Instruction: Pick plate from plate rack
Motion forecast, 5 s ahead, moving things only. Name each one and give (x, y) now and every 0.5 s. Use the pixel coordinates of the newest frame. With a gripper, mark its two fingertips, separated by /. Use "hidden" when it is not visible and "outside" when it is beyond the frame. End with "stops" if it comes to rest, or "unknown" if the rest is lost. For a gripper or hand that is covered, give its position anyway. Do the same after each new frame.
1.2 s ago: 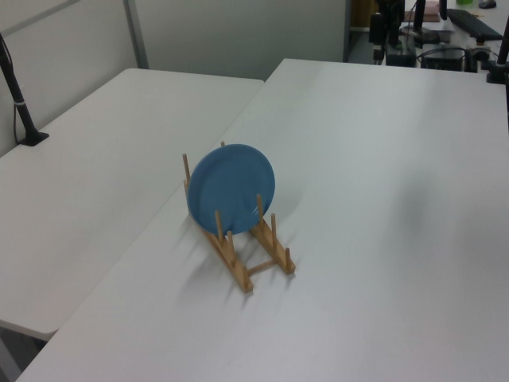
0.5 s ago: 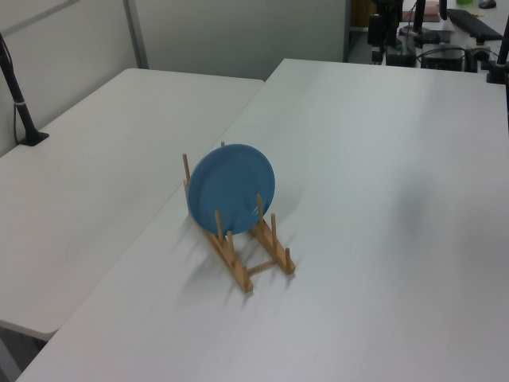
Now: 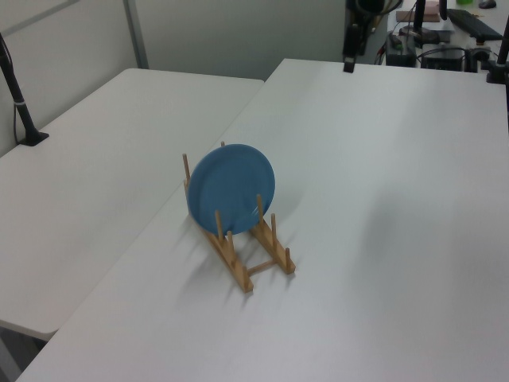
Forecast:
blue plate: (231, 189) (231, 189) (231, 189) (228, 190) (225, 192) (225, 192) (225, 192) (227, 189) (224, 174) (227, 147) (243, 124)
gripper: (359, 54)/(349, 71) (318, 86)/(307, 108) (289, 114)/(274, 139) (272, 133)/(260, 152) (270, 121)/(258, 140) (273, 136)/(262, 157) (263, 150)/(256, 163) (259, 155)/(258, 157) (255, 141)/(254, 143) (256, 107)/(255, 108) (276, 97)/(275, 98)

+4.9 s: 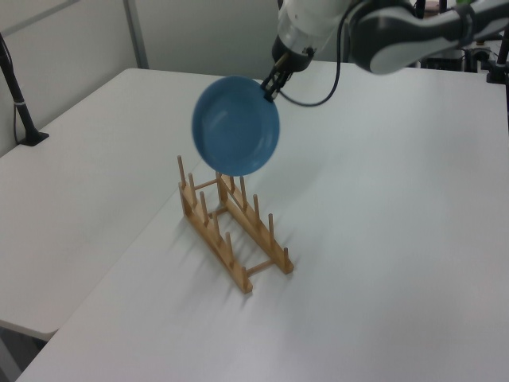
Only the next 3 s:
blue plate: (235, 126) (288, 116) (364, 137) (395, 178) (398, 193) stops
gripper: (271, 96)/(270, 98) (311, 82)/(310, 83) (359, 105)/(360, 106) (377, 153)/(378, 153) (379, 166)/(381, 167) (364, 138)/(370, 148) (372, 70)/(365, 88)

